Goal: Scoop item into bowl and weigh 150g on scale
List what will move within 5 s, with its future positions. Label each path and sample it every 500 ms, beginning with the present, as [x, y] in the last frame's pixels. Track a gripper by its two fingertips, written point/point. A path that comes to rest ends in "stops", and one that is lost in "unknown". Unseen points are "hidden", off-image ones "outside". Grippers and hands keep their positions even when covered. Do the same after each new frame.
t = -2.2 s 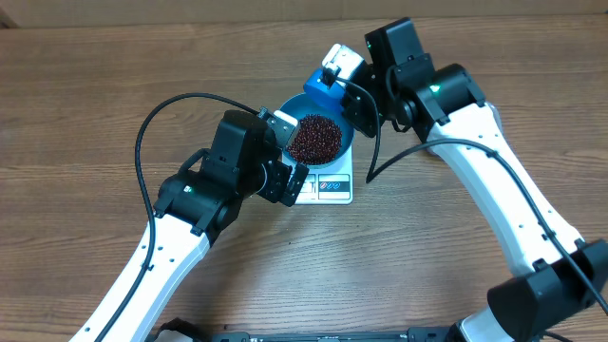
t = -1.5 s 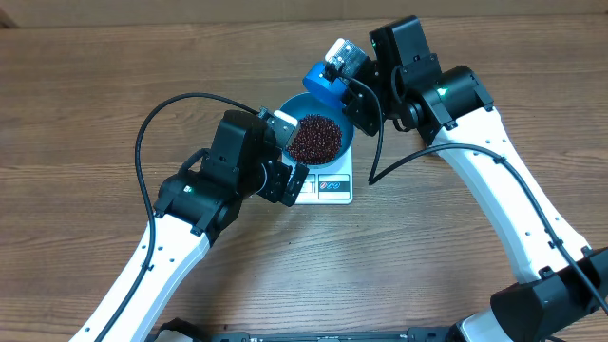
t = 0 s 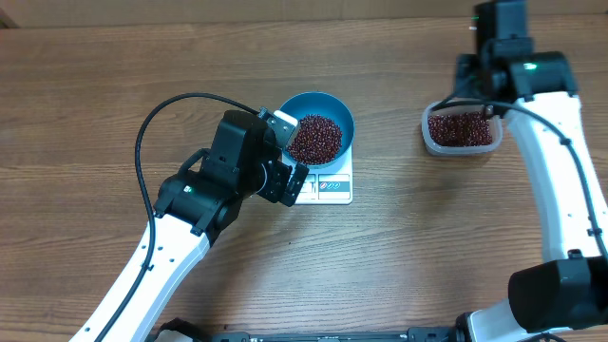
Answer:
blue plastic scoop: hidden [483, 128] hidden [452, 123] [453, 123] [461, 116] [472, 109] [465, 101] [393, 95] [344, 99] [343, 98]
robot's right gripper: [486, 80]/[486, 80] [483, 125]/[483, 125] [461, 137]/[461, 137] [446, 136]/[446, 136] [447, 135]/[447, 135] [458, 128]/[458, 128] [475, 126]/[475, 126] [482, 104]/[482, 104] [403, 108]/[403, 108] [360, 113]/[360, 113] [361, 108]/[361, 108]

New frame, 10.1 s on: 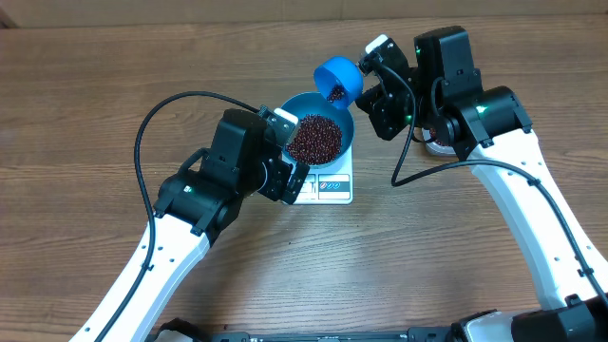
blue plastic scoop: [346, 87] [346, 89] [346, 92] [346, 93] [346, 93] [345, 92] [344, 91] [345, 95] [346, 100] [339, 101] [332, 102]
robot's right gripper: [361, 101]/[361, 101] [361, 101]/[361, 101] [362, 103]/[362, 103] [362, 105]/[362, 105] [362, 106]/[362, 106] [362, 105]/[362, 105] [358, 107]/[358, 107] [358, 108]/[358, 108] [360, 111]/[360, 111] [359, 109]/[359, 109] [348, 110]/[348, 110]

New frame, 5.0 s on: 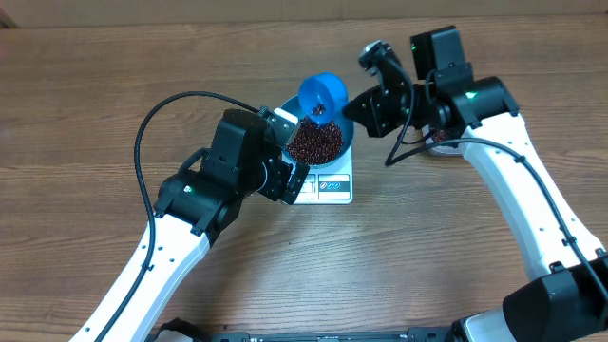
blue plastic scoop: [332, 102] [398, 100] [465, 98] [492, 108] hidden hidden [457, 132] [454, 130] [450, 134] stops
robot's right gripper: [348, 110]/[348, 110] [402, 84]/[402, 84] [477, 100]/[477, 100] [494, 119]/[494, 119] [489, 114]/[489, 114] [481, 112]/[481, 112] [468, 123]/[468, 123] [452, 107]/[465, 148] [449, 112]/[473, 153] [457, 100]/[502, 129] [470, 104]/[529, 113]

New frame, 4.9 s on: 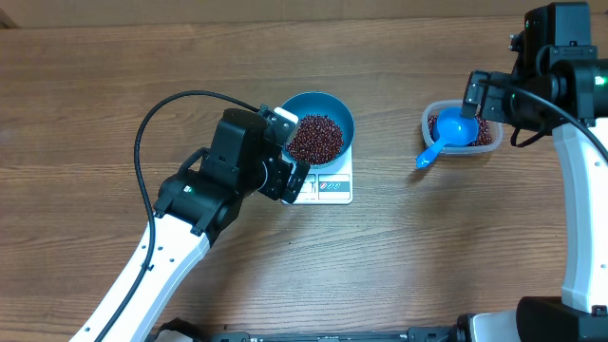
robot's left gripper: [259, 142]/[304, 166] [259, 142]/[304, 166] [259, 142]/[304, 166] [259, 142]/[304, 166] [259, 143]/[304, 167] [258, 145]/[303, 169] [246, 167]/[290, 191] [201, 213]/[249, 231] [152, 205]/[210, 212] [129, 184]/[195, 188] [151, 184]/[210, 190]

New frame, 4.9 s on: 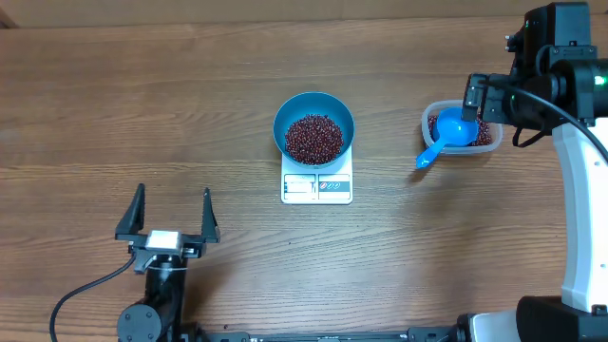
robot's left gripper: [147, 184]/[207, 189] [170, 196]/[222, 203] stops
robot's right gripper: [470, 105]/[530, 112] [470, 105]/[530, 112] [470, 105]/[530, 112] [470, 105]/[529, 112] [470, 105]/[530, 112] [470, 105]/[530, 112] [470, 105]/[530, 112] [470, 105]/[530, 112] [470, 104]/[530, 111] [462, 46]/[522, 53] [436, 82]/[490, 78]

